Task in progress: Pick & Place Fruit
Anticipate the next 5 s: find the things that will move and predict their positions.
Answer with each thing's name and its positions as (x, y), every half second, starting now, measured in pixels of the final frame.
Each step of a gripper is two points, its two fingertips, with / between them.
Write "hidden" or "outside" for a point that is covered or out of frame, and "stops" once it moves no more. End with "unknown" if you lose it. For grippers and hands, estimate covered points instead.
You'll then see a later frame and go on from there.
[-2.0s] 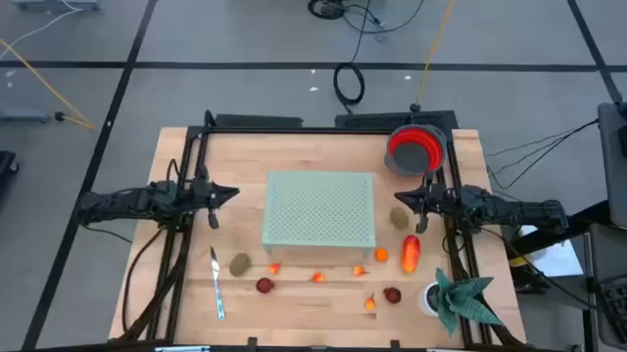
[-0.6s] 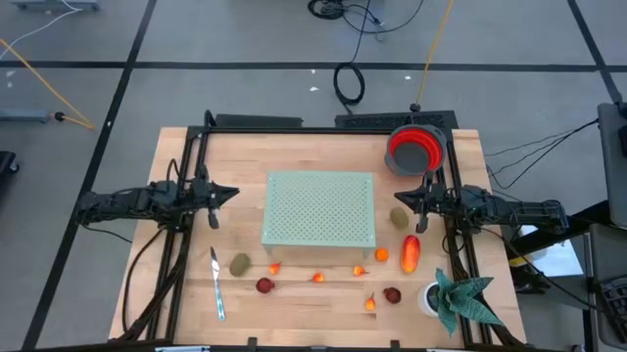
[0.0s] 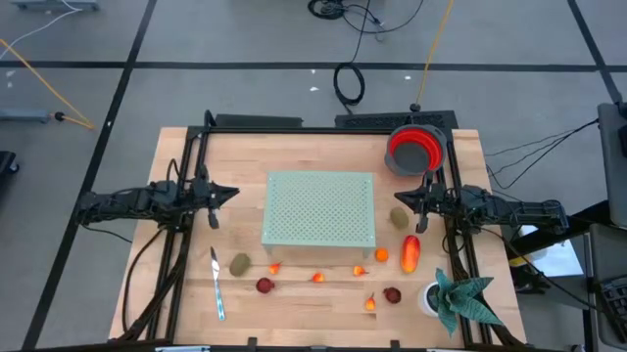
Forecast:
robot's right gripper: (393, 197)/(393, 197) (393, 197)/(393, 197) (393, 196)/(393, 196) (400, 187)/(400, 187) (407, 178)/(407, 178) (415, 151)/(415, 151) (409, 157)/(409, 157) (424, 182)/(424, 182) (423, 184)/(423, 179) (426, 180)/(427, 169) (423, 183)/(423, 173)

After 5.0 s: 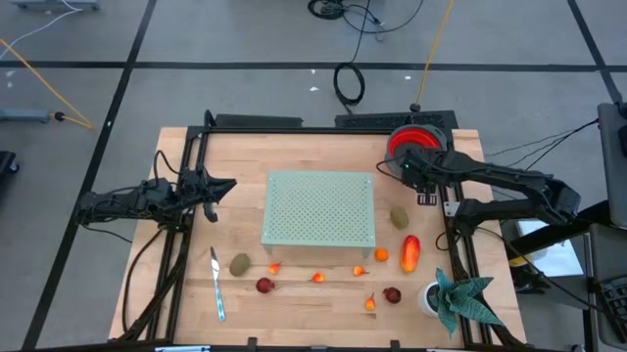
red and gray colander: (415, 152) (420, 151) (420, 148) (408, 123) (385, 110) (365, 112) (344, 113) (333, 114) stops
robot's left gripper: (236, 181)/(236, 183) (234, 177)/(235, 179) (232, 174)/(233, 176) (219, 160)/(219, 161) (224, 157)/(224, 157) (235, 142)/(236, 143) (266, 130)/(267, 131) (294, 121)/(296, 122) (302, 121)/(304, 122) (291, 113)/(309, 124) (296, 111)/(315, 122)
robot's right gripper: (423, 183)/(423, 173) (426, 180)/(426, 179) (426, 171)/(426, 170) (415, 148)/(415, 147) (399, 130)/(398, 130) (363, 133)/(362, 133) (358, 132)/(357, 132) (358, 132)/(357, 132) (360, 130)/(360, 130) (360, 130)/(359, 130) (357, 135)/(357, 135)

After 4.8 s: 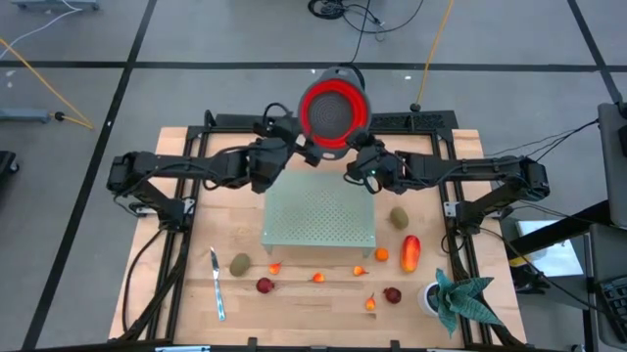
red and gray colander: (334, 113) (333, 116) (332, 118) (329, 122) (329, 122) (328, 125) (324, 120) (314, 105) (313, 110) (308, 109) (306, 118)
robot's left gripper: (293, 111)/(314, 123) (298, 111)/(314, 120) (291, 108)/(307, 116) (298, 112)/(313, 119) (306, 116)/(307, 116) (306, 118)/(307, 118) (298, 107)/(299, 107) (288, 93)/(288, 93) (293, 101)/(294, 101) (288, 99)/(288, 100) (287, 110)/(288, 111)
robot's right gripper: (359, 132)/(358, 132) (357, 137)/(356, 136) (358, 136)/(357, 136) (354, 139)/(354, 138) (354, 139)/(354, 138) (355, 141)/(352, 137) (353, 149)/(348, 143) (354, 154)/(352, 147) (361, 151)/(364, 141) (365, 167)/(369, 155) (372, 178)/(372, 176)

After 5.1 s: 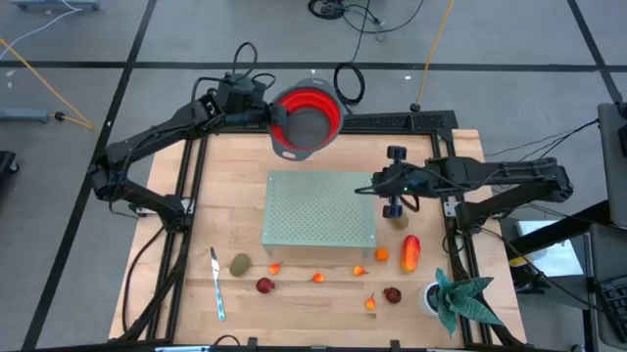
red and gray colander: (306, 120) (308, 127) (311, 133) (311, 133) (311, 133) (311, 134) (312, 135) (312, 147) (304, 172) (289, 199) (305, 141)
robot's left gripper: (288, 113)/(288, 113) (292, 121)/(292, 122) (294, 126)/(295, 126) (294, 126)/(295, 126) (295, 126)/(295, 126) (295, 127)/(295, 127) (295, 128)/(296, 128) (311, 131)/(312, 131) (307, 151)/(307, 152) (299, 166)/(299, 166) (310, 113)/(309, 113)
robot's right gripper: (373, 180)/(373, 179) (384, 184)/(384, 184) (392, 194)/(392, 194) (403, 191)/(403, 191) (403, 200)/(403, 200) (400, 201)/(400, 201) (405, 200)/(405, 200) stops

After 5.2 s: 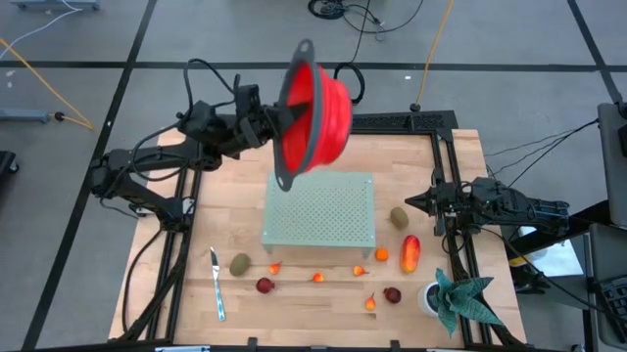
red and gray colander: (312, 117) (327, 140) (330, 175) (321, 187) (311, 200) (302, 212) (299, 207) (302, 209) (300, 205) stops
robot's left gripper: (305, 102)/(305, 102) (322, 128)/(322, 128) (316, 164)/(316, 164) (299, 184)/(300, 184) (293, 188)/(293, 188) (292, 191)/(293, 191) (291, 183)/(291, 183) (297, 188)/(297, 189) (293, 182)/(294, 183) (295, 185)/(295, 185) (292, 173)/(292, 174)

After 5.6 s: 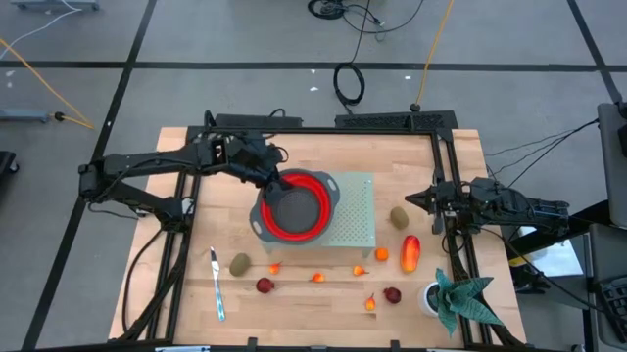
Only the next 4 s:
robot's left gripper: (292, 185)/(292, 185) (290, 183)/(290, 183) (292, 180)/(292, 181) (289, 181)/(290, 181) (290, 182)/(291, 183) (289, 179)/(290, 181) (288, 173)/(292, 179) (286, 167)/(292, 178) (272, 153)/(278, 163)

